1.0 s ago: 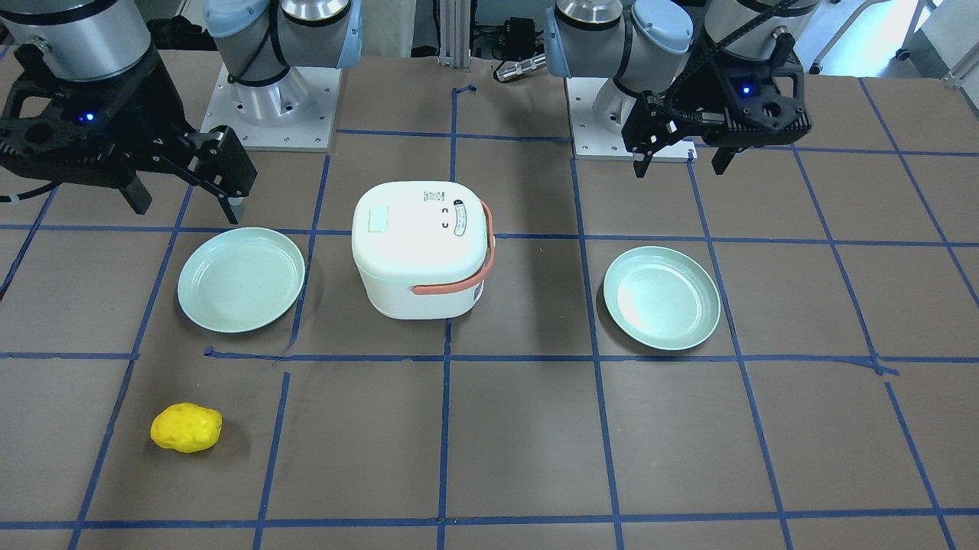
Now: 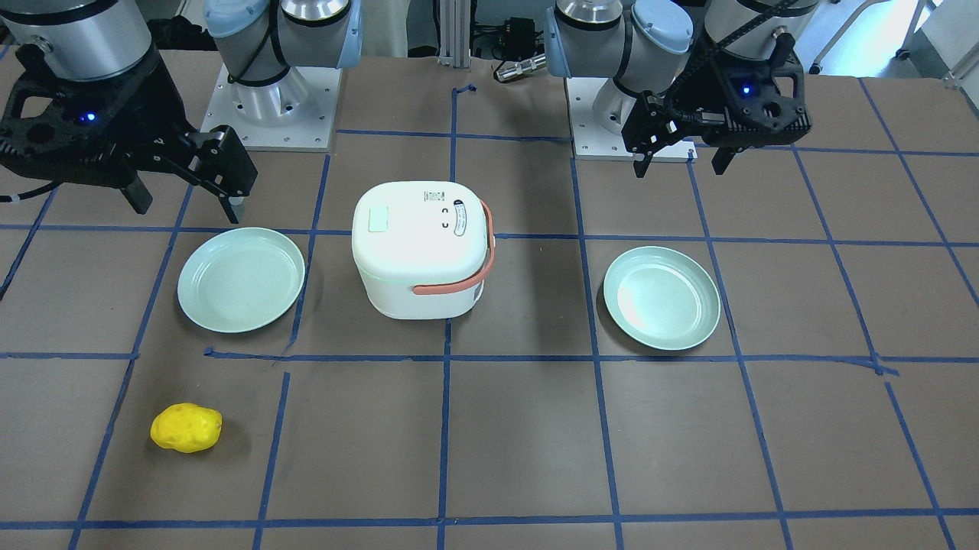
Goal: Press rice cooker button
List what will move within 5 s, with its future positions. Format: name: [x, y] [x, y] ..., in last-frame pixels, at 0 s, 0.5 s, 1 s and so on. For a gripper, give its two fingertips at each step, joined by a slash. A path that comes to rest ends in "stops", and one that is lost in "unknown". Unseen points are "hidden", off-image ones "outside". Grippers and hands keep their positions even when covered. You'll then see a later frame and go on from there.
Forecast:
robot's right gripper: [234, 217]/[149, 207] [239, 216]/[154, 205] [282, 217]/[219, 212] [333, 212]/[320, 211] [354, 210]/[354, 210] [366, 208]/[366, 208] [372, 212]/[372, 212] [374, 214]/[374, 214] [374, 214]/[373, 214] [369, 227]/[319, 225] [303, 228]/[222, 223]

